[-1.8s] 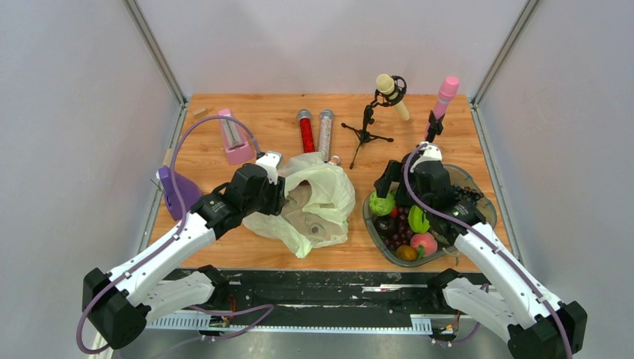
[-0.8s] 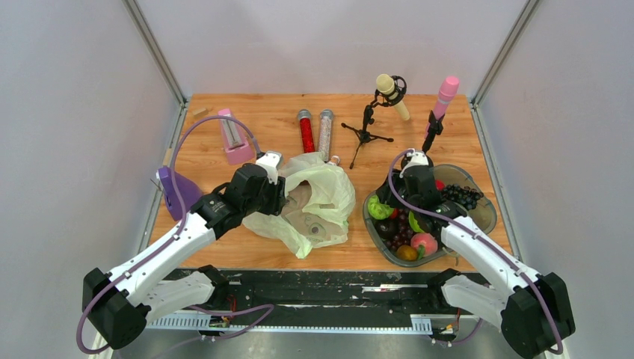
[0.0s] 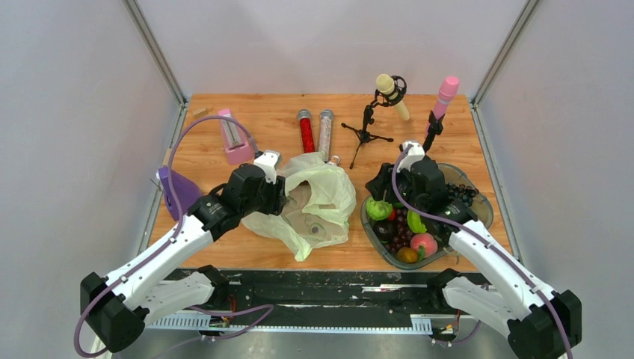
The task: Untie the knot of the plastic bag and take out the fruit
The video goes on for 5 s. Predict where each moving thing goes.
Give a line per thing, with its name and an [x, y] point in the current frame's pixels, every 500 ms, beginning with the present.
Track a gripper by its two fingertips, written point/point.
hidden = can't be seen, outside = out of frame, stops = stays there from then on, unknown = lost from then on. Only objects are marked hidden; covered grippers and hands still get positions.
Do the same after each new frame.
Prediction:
dark red fruit: hidden hidden hidden hidden hidden hidden hidden hidden [304, 188] [313, 188] [331, 184]
robot's left gripper: [274, 196]/[287, 200] [276, 190]/[288, 194] [265, 142]/[287, 143] [279, 147]/[300, 148] [286, 160]/[301, 161] [297, 165]/[297, 165] [302, 173]/[302, 173] [306, 174]/[306, 174] [301, 174]/[301, 174] stops
robot's right gripper: [366, 185]/[379, 184] [314, 209]/[319, 205] [298, 204]/[303, 200] [288, 193]/[295, 187] [286, 194]/[301, 179] [287, 193]/[305, 176] [287, 195]/[305, 178] [286, 194]/[303, 179] [296, 198]/[313, 182] [307, 201]/[324, 185] [316, 197]/[336, 183]

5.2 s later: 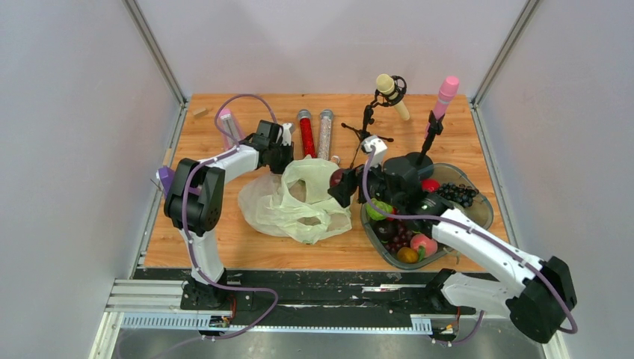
dark red fruit: [341, 181] [388, 194] [398, 231] [399, 231] [401, 232] [401, 233] [398, 236] stops
robot's left gripper: [296, 173]/[296, 173] [296, 173]/[296, 173] [296, 172]/[296, 172] [296, 173]/[296, 173] [297, 173]/[297, 173] [297, 173]/[297, 173] [297, 173]/[297, 173] [297, 173]/[297, 173] [293, 171]/[303, 170] [279, 149]/[299, 148] [249, 184]/[272, 179]
robot's right gripper: [330, 189]/[351, 178] [374, 200]/[399, 201] [385, 225]/[412, 236] [390, 233]/[418, 245] [390, 226]/[421, 239] [389, 225]/[420, 237] [386, 228]/[414, 238] [385, 227]/[416, 238] [373, 199]/[401, 204] [325, 208]/[338, 204] [310, 212]/[317, 210]

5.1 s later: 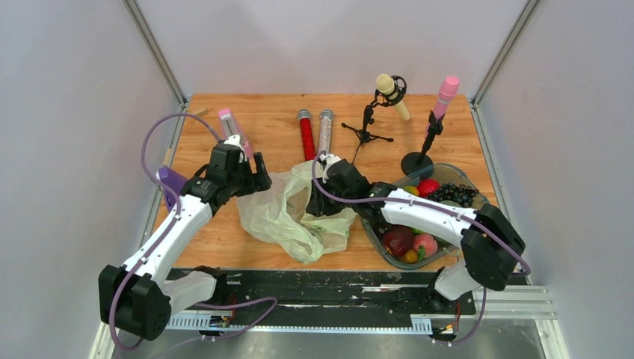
red-yellow apple: hidden hidden hidden hidden hidden hidden [310, 214] [323, 204] [388, 189] [421, 185] [423, 183]
robot's left gripper: [245, 187]/[270, 181] [240, 204]/[262, 197] [257, 206]/[257, 206] [267, 205]/[267, 205] [274, 203]/[274, 203] [275, 203]/[275, 203] [271, 205]/[271, 205] [268, 205]/[268, 205] stops
robot's right gripper: [307, 210]/[314, 208] [292, 207]/[301, 205] [283, 211]/[298, 206] [273, 213]/[294, 205] [267, 218]/[287, 209] [274, 218]/[291, 211] [292, 215]/[311, 207] [307, 203]/[328, 197] [376, 180]/[398, 187] [410, 176]/[430, 190] [410, 176]/[436, 192]

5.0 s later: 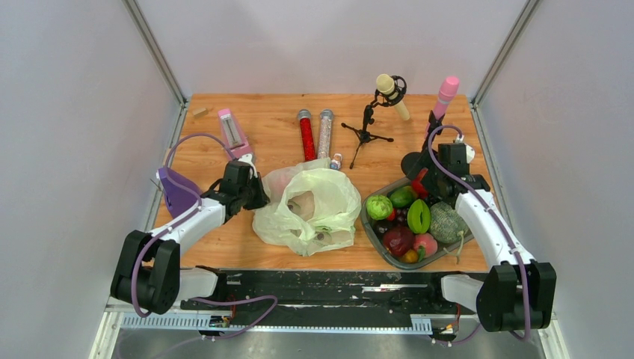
pale green plastic bag: [307, 208] [308, 207] [310, 205] [308, 206] [308, 204] [310, 200] [312, 196] [313, 196] [312, 196] [313, 197] [317, 198]
red apple: hidden hidden hidden hidden hidden hidden hidden hidden [316, 191] [317, 188] [322, 178]
robot's left gripper: [269, 200]/[269, 200] [276, 193]/[276, 193] [287, 174]/[287, 174] [287, 178]/[287, 178] [289, 174]/[289, 174] [288, 175]/[288, 175] [289, 177]/[289, 177] [288, 177]/[288, 177] [287, 176]/[287, 176] [286, 178]/[286, 178] [285, 181]/[285, 181]
robot's right gripper: [411, 175]/[436, 192] [415, 161]/[441, 177] [389, 164]/[409, 166] [331, 208]/[338, 205] [306, 209]/[313, 204] [299, 185]/[307, 179] [308, 184]/[330, 169] [312, 194]/[335, 179] [311, 201]/[333, 186] [314, 198]/[333, 187] [311, 183]/[332, 172]

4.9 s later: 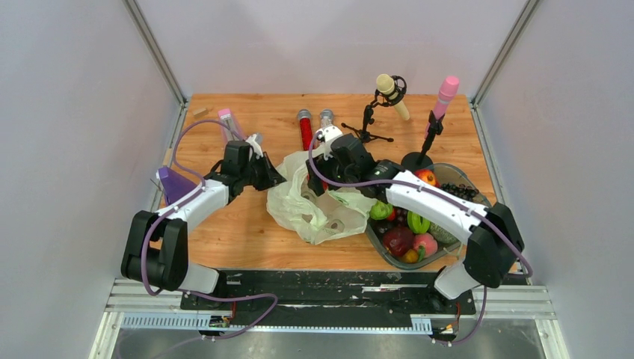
pale green plastic bag: [317, 198] [319, 195] [314, 201] [310, 205] [310, 204] [309, 203] [310, 193] [300, 176] [306, 186] [302, 188] [298, 189]
red apple: [319, 181] [333, 170] [373, 182] [402, 192] [403, 196] stops
robot's left gripper: [285, 181]/[285, 181] [282, 184]/[282, 184] [274, 185]/[274, 185] [271, 184]/[271, 184] [271, 184]/[271, 184] [272, 184]/[272, 184] [279, 159]/[279, 159] [281, 134]/[281, 134] [254, 132]/[278, 132] [218, 152]/[248, 149] [214, 162]/[244, 159]
robot's right gripper: [311, 184]/[331, 173] [324, 172]/[346, 164] [360, 167]/[385, 167] [398, 192]/[424, 202] [390, 203]/[415, 211] [389, 204]/[420, 213] [404, 188]/[436, 200] [411, 182]/[443, 195] [409, 182]/[440, 193] [399, 179]/[431, 188] [399, 172]/[430, 182]

